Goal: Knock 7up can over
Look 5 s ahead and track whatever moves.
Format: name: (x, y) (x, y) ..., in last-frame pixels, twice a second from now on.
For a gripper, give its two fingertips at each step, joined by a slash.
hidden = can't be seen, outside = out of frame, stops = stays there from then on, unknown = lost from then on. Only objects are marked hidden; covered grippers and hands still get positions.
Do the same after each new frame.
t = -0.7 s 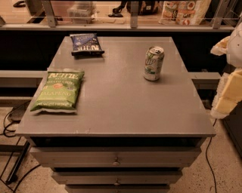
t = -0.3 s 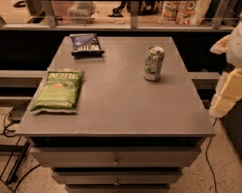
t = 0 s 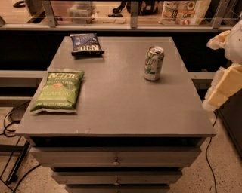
green and silver 7up can: (154, 63) (154, 63) (154, 63) (154, 63) (154, 63) (154, 63) (154, 63) (153, 63) (149, 61) (147, 61) (150, 68)
robot gripper: (207, 107)/(208, 44) (198, 97)/(204, 38) (187, 91)/(197, 39) (177, 87)/(190, 43) (166, 84)/(183, 47) (158, 82)/(174, 49) (150, 79)/(165, 51) (144, 75)/(156, 52) (140, 67)/(149, 52) (140, 68)/(145, 53) (145, 78)/(146, 61)

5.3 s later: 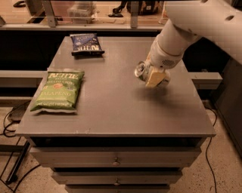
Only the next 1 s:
green and silver 7up can: (152, 74) (152, 81) (152, 87)
robot gripper: (149, 86)/(148, 68) (150, 94)/(148, 71) (151, 103)/(147, 74)

